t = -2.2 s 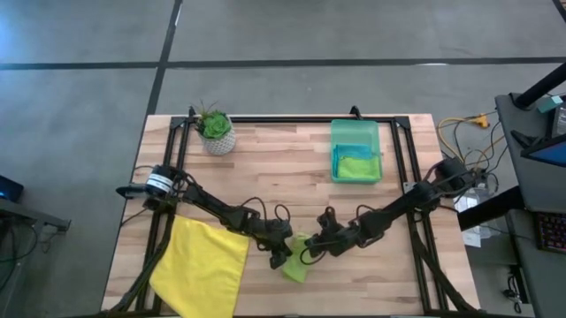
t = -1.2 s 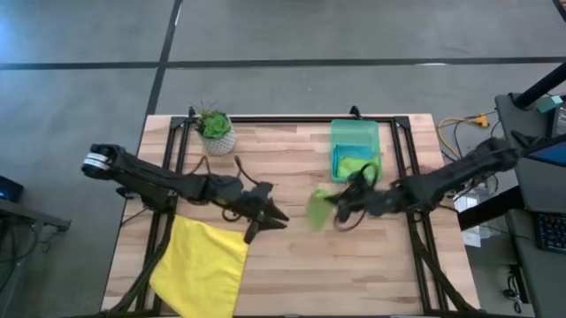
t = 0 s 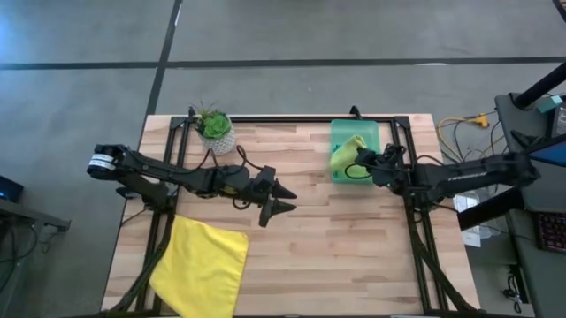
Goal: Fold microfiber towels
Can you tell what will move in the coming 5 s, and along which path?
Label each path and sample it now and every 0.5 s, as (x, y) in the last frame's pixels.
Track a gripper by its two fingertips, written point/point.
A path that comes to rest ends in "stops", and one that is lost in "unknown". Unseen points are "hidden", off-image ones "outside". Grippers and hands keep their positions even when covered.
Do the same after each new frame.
green microfiber towel: (348, 154) (349, 132) (338, 128) (334, 128) (334, 131) (339, 135) (347, 140) (352, 144) stops
robot's left gripper: (297, 197)/(297, 206) (297, 193)/(298, 202) (297, 188)/(299, 196) stops
robot's right gripper: (358, 149)/(358, 149) (361, 129)/(361, 129) (345, 114)/(345, 114) (337, 112)/(337, 112) (336, 125)/(336, 125) (356, 130)/(356, 130) (365, 135)/(365, 135) (364, 146)/(365, 146) (362, 146)/(371, 146) (353, 140)/(361, 139) (348, 146)/(348, 146)

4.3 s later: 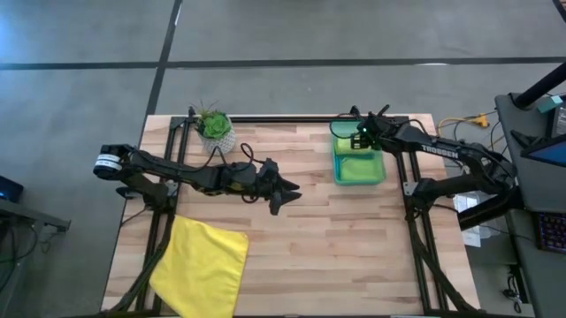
yellow microfiber towel: (202, 269) (202, 269) (202, 269) (202, 269) (202, 269) (202, 269) (202, 269) (202, 269) (202, 269) (212, 264) (242, 242)
robot's left gripper: (299, 187)/(302, 194) (299, 187)/(302, 194) (299, 187)/(302, 194) (299, 187)/(302, 194) (299, 188)/(302, 194) (299, 192)/(301, 200) (250, 237)/(250, 245) (237, 234)/(237, 244) (246, 232)/(244, 241) (247, 234)/(247, 234) (284, 194)/(284, 194)
robot's right gripper: (364, 139)/(374, 139) (349, 149)/(349, 149) (362, 142)/(362, 142) (369, 141)/(369, 141) (370, 129)/(370, 129) (358, 127)/(358, 127) (343, 162)/(343, 162) (339, 180)/(339, 180) (339, 181)/(339, 181) (339, 186)/(339, 186) (338, 188)/(338, 188)

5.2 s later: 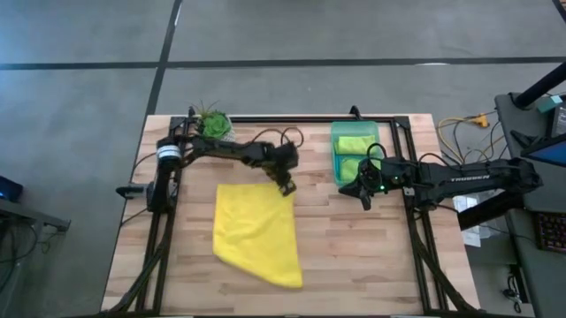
yellow microfiber towel: (257, 230) (286, 197) (296, 187) stops
robot's left gripper: (288, 181)/(288, 181) (313, 149)/(313, 149) (308, 134)/(309, 135) (304, 159)/(303, 166) (302, 160)/(296, 168) (302, 159)/(298, 165) (298, 161)/(298, 161) (298, 166)/(298, 166) (300, 161)/(295, 167) (300, 160)/(296, 165) (295, 156)/(290, 162)
robot's right gripper: (338, 191)/(338, 191) (338, 191)/(338, 191) (335, 188)/(335, 188) (334, 185)/(334, 185) (335, 195)/(335, 195) (335, 195)/(335, 195) (333, 188)/(333, 188) (323, 182)/(324, 175) (329, 181)/(328, 173) stops

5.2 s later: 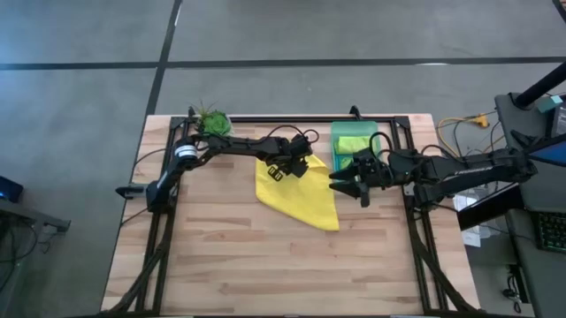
robot's left gripper: (296, 156)/(291, 161) (290, 164)/(290, 164) (301, 162)/(301, 162) (299, 163)/(298, 172) (294, 163)/(295, 172) (296, 162)/(296, 163) (299, 159)/(299, 159) (289, 165)/(289, 165) (288, 169)/(288, 169) (290, 168)/(290, 168) (284, 162)/(284, 162)
robot's right gripper: (329, 185)/(329, 177) (329, 187)/(330, 178) (330, 189)/(330, 180) (330, 189)/(330, 180) (330, 189)/(330, 180) (330, 189)/(330, 181) (317, 186)/(320, 178) (318, 173)/(323, 165) (317, 174)/(324, 164) (302, 164)/(308, 153) (311, 161)/(311, 161)

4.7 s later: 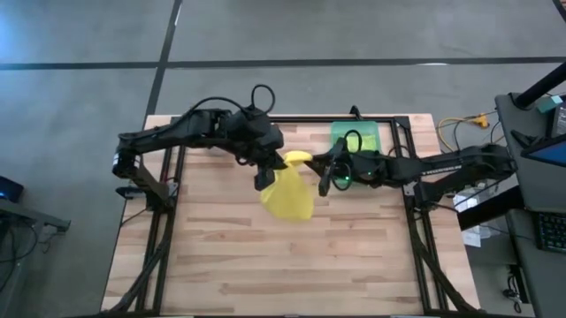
yellow microfiber towel: (287, 187) (288, 183) (284, 179) (275, 178) (268, 180) (260, 190) (259, 194) (281, 179) (319, 177) (360, 183) (309, 175)
robot's left gripper: (286, 167)/(286, 167) (284, 162)/(285, 163) (279, 163)/(279, 164) (275, 152)/(275, 152) (253, 165)/(253, 165) (247, 164)/(247, 164) (255, 163)/(255, 163) (264, 154)/(264, 154) (300, 162)/(297, 170) (321, 143)/(323, 158) (322, 144)/(327, 157)
robot's right gripper: (304, 161)/(306, 158) (312, 162)/(312, 162) (324, 158)/(324, 158) (315, 169)/(317, 164) (302, 174)/(305, 159) (279, 186)/(280, 168) (271, 185)/(271, 179) (324, 166)/(324, 166) (361, 157)/(361, 157) (347, 161)/(347, 161) (334, 147)/(335, 147)

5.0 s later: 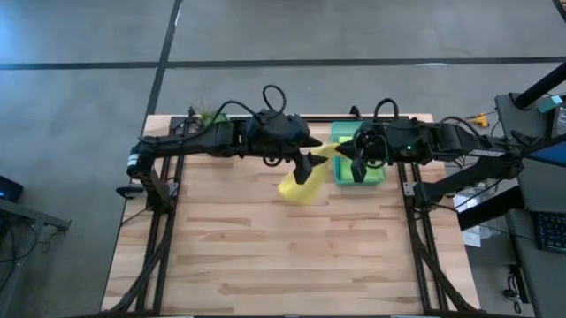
yellow microfiber towel: (309, 175) (334, 156) (315, 148) (330, 165) (334, 160) (328, 160) (344, 166) (352, 170) (350, 169) stops
robot's left gripper: (322, 144)/(327, 157) (323, 133)/(332, 146) (320, 129)/(329, 141) (333, 139)/(339, 151) (346, 148)/(353, 160) (338, 137)/(347, 147) (328, 138)/(338, 147) (346, 140)/(354, 152) (330, 138)/(339, 148) (341, 146)/(348, 157) (345, 143)/(353, 153)
robot's right gripper: (334, 147)/(335, 147) (328, 130)/(328, 130) (333, 122)/(333, 122) (339, 128)/(339, 128) (343, 134)/(343, 134) (343, 145)/(343, 145) (358, 139)/(358, 139) (352, 140)/(352, 140) (362, 141)/(362, 141) (364, 141)/(364, 141) (358, 140)/(358, 140)

